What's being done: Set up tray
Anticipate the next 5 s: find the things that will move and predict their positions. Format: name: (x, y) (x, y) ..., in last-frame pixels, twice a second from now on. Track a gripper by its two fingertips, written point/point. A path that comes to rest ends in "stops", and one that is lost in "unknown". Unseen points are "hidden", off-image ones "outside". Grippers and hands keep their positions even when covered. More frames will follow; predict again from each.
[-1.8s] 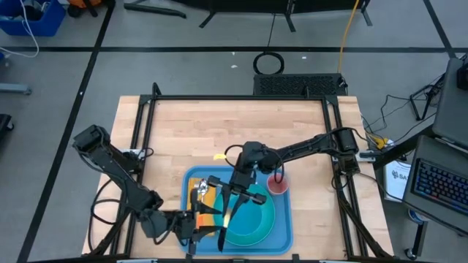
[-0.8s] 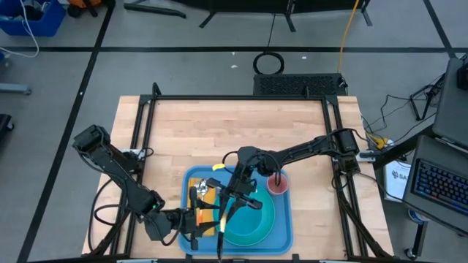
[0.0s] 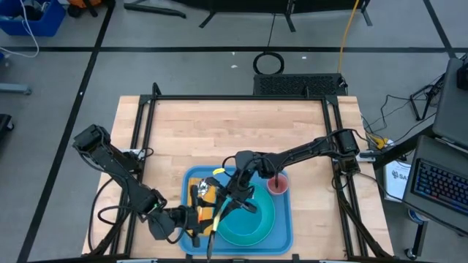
knife with cream handle: (214, 237) (217, 227) (218, 217) (215, 209) (203, 204) (197, 203) (196, 198) (195, 191) stops
robot's left gripper: (223, 205)/(224, 217) (224, 210)/(224, 214) (223, 203)/(223, 207) (219, 197)/(220, 201) (208, 198)/(209, 201) (204, 199)/(205, 203) (204, 200)/(205, 203) (203, 194)/(204, 197) stops
robot's right gripper: (218, 219)/(215, 217) (218, 219)/(216, 217) (218, 215)/(210, 209) (217, 205)/(208, 199) (220, 192)/(211, 186) (240, 184)/(233, 177) (262, 176)/(257, 168) (267, 180)/(262, 172) stops

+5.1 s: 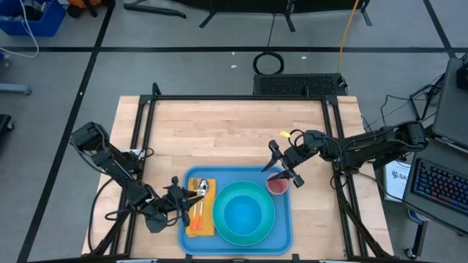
knife with cream handle: (197, 190) (197, 188) (198, 185) (202, 182) (205, 180) (203, 185) (202, 191) (201, 197) (202, 201) stops
robot's left gripper: (203, 193)/(204, 196) (203, 192)/(204, 194) (204, 186)/(205, 189) (207, 183)/(208, 185) (209, 186)/(210, 188) (207, 195)/(208, 197) (205, 202)/(205, 204) (205, 209)/(206, 211) (207, 214)/(207, 216) (205, 218)/(206, 220) (207, 224)/(207, 225)

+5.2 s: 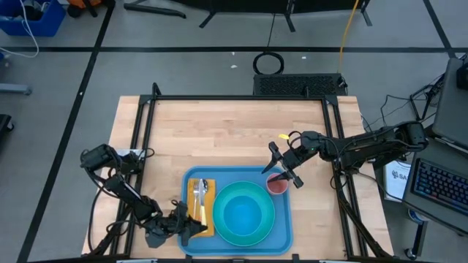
robot's left gripper: (207, 227)/(207, 228) (207, 228)/(207, 230) (205, 233)/(205, 234) (204, 236)/(205, 236) (206, 236)/(207, 236) (208, 234)/(209, 233) (208, 235)/(209, 234) (200, 232)/(202, 232) (198, 229)/(200, 229) stops

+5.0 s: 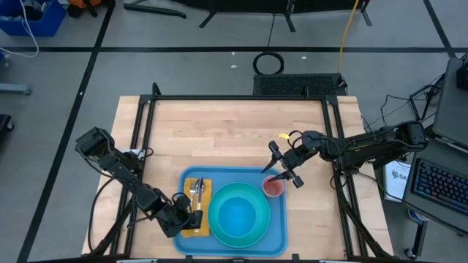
knife with cream handle: (200, 205) (200, 205) (202, 205) (203, 206) (204, 207) (206, 207) (206, 207) (203, 207) (205, 206) (209, 206) (209, 206)

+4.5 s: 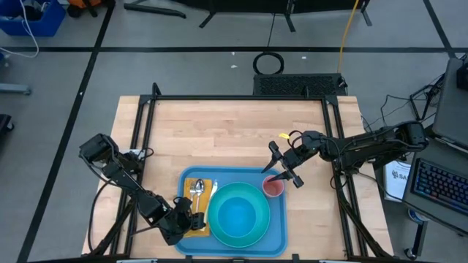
robot's left gripper: (201, 226)/(206, 225) (203, 225)/(205, 225) (206, 214)/(207, 214) (213, 209)/(213, 210) (212, 206)/(212, 206) (205, 207)/(205, 208) (203, 203)/(204, 204) (213, 208)/(213, 209) (202, 204)/(202, 205) (204, 208)/(205, 209) (195, 218)/(197, 223)
robot's right gripper: (267, 181)/(262, 173) (267, 181)/(262, 173) (267, 180)/(262, 173) (267, 180)/(262, 173) (266, 179)/(261, 172) (285, 168)/(282, 164) (316, 157)/(315, 156) stops

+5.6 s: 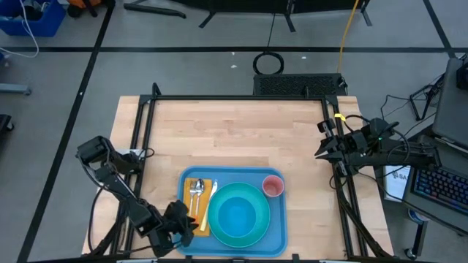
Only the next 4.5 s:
robot's left gripper: (196, 221)/(199, 226) (198, 224)/(202, 230) (201, 220)/(206, 228) (200, 219)/(206, 227) (200, 219)/(206, 226) (201, 219)/(205, 224) (200, 221)/(203, 224) (198, 219)/(201, 222) (195, 216)/(197, 218) (192, 216)/(194, 218)

